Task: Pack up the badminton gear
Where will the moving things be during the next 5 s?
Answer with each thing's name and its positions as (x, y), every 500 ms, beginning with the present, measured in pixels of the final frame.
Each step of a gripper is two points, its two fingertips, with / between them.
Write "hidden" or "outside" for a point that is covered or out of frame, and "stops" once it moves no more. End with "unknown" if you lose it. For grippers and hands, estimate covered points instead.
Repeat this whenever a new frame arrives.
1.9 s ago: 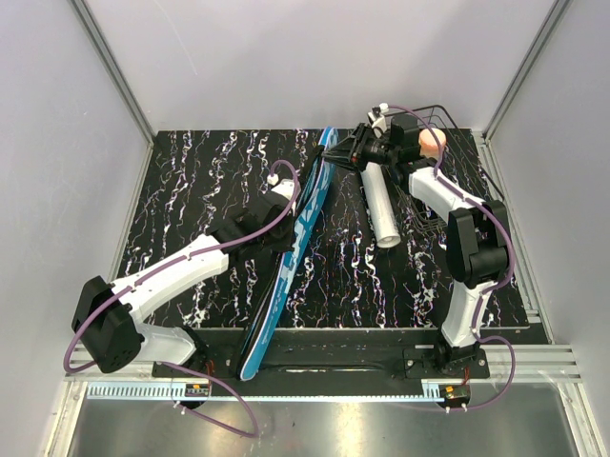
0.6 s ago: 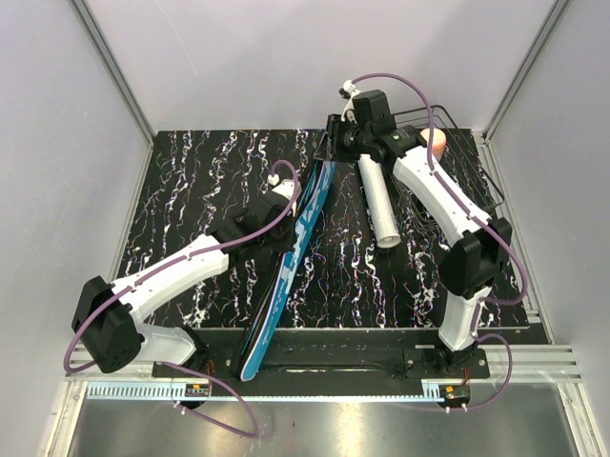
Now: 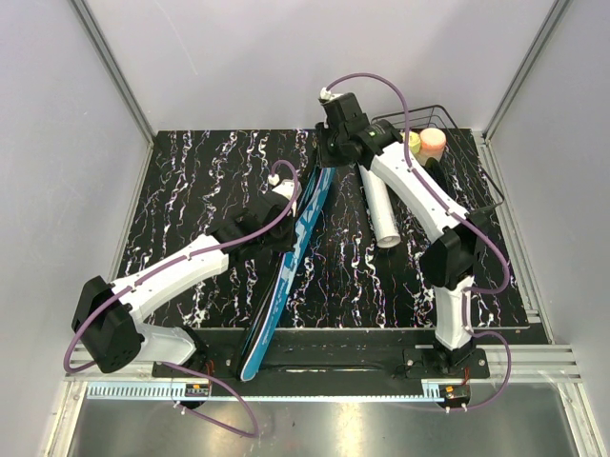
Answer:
robot's right gripper: (318, 163)/(325, 162) (315, 159)/(323, 157) (315, 159)/(322, 157) (310, 161)/(318, 159) (312, 160)/(316, 160) (314, 162)/(314, 162) (306, 184)/(307, 185) (327, 164)/(332, 165) (324, 164)/(336, 166) (329, 146)/(337, 151) (326, 148)/(330, 150)

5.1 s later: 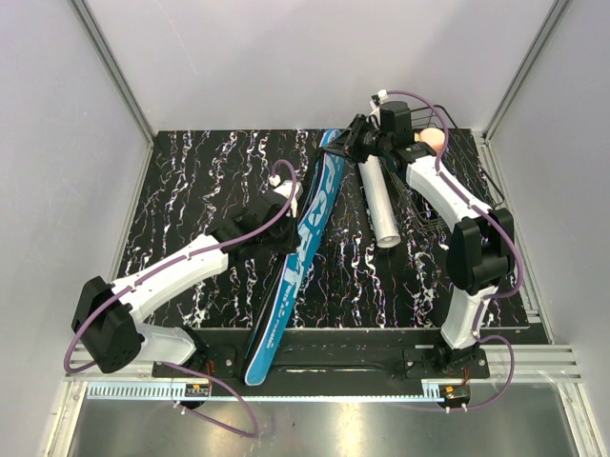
blue badminton racket bag: (295, 252) (295, 252) (294, 249) (292, 248) (290, 250) (290, 251) (290, 250) (270, 249) (264, 245) stops
robot's left gripper: (299, 242)/(300, 242) (299, 242)/(299, 242) (298, 238)/(299, 238) (290, 231)/(291, 231) (273, 225)/(296, 225) (275, 190)/(302, 184) (292, 181)/(293, 180) (247, 172)/(248, 172) (237, 171)/(237, 171) (241, 177)/(241, 176) (243, 176)/(243, 176)
robot's right gripper: (326, 148)/(329, 150) (325, 147)/(325, 147) (323, 166)/(323, 166) (295, 214)/(295, 214) (295, 219)/(295, 219) (295, 221)/(295, 221) (296, 225)/(296, 225) (289, 253)/(289, 253) (274, 229)/(282, 228) (267, 219)/(274, 219) (262, 219)/(267, 220)

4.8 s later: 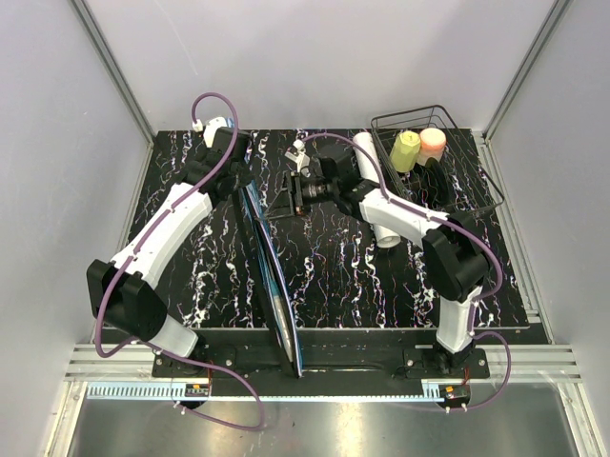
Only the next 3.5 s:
blue badminton racket bag: (263, 247) (263, 247) (262, 246) (261, 245) (252, 239) (236, 230) (232, 223) (238, 219)
robot's left gripper: (242, 176)/(243, 176) (243, 176)/(243, 176) (243, 176)/(243, 176) (237, 177)/(238, 176) (202, 171)/(203, 171) (183, 167)/(183, 167) (179, 163)/(179, 163) (203, 163)/(218, 144)
robot's right gripper: (264, 217)/(269, 218) (258, 220)/(262, 220) (257, 221)/(259, 221) (258, 224)/(258, 224) (286, 272)/(286, 272) (317, 305)/(317, 305) (322, 305)/(322, 304) (319, 275)/(323, 273)

